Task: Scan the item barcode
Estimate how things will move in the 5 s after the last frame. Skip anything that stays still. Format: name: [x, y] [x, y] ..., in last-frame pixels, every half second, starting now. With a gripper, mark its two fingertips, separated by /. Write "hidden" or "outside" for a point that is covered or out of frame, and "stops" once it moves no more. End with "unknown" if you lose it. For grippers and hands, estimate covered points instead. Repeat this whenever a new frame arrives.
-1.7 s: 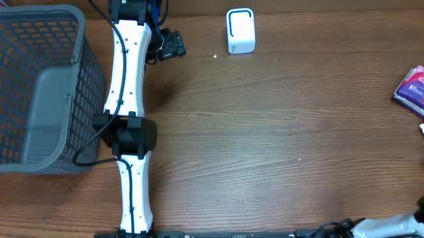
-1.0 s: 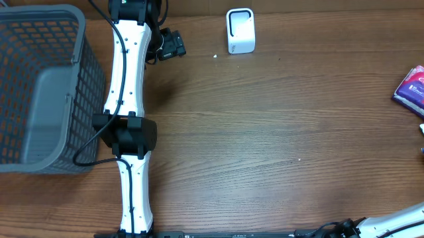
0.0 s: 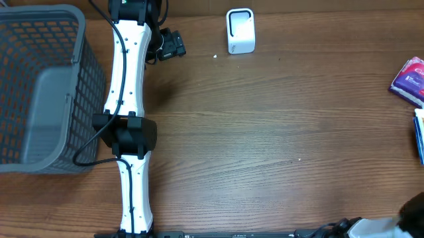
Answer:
robot's right gripper: outside [383, 103]/[408, 123] [364, 110]/[400, 131] [348, 119]/[384, 132] [312, 134]/[348, 124] [303, 143]/[339, 129] [305, 138]/[341, 127] [309, 138]/[345, 133] stops

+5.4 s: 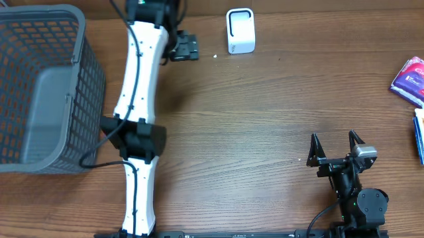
robot's left gripper: [159, 60]/[193, 57] [138, 47]/[180, 45] [135, 110]/[175, 116] [133, 141]/[171, 149] [112, 140]/[151, 141] [114, 136]/[150, 134] [124, 141]/[159, 139] stops

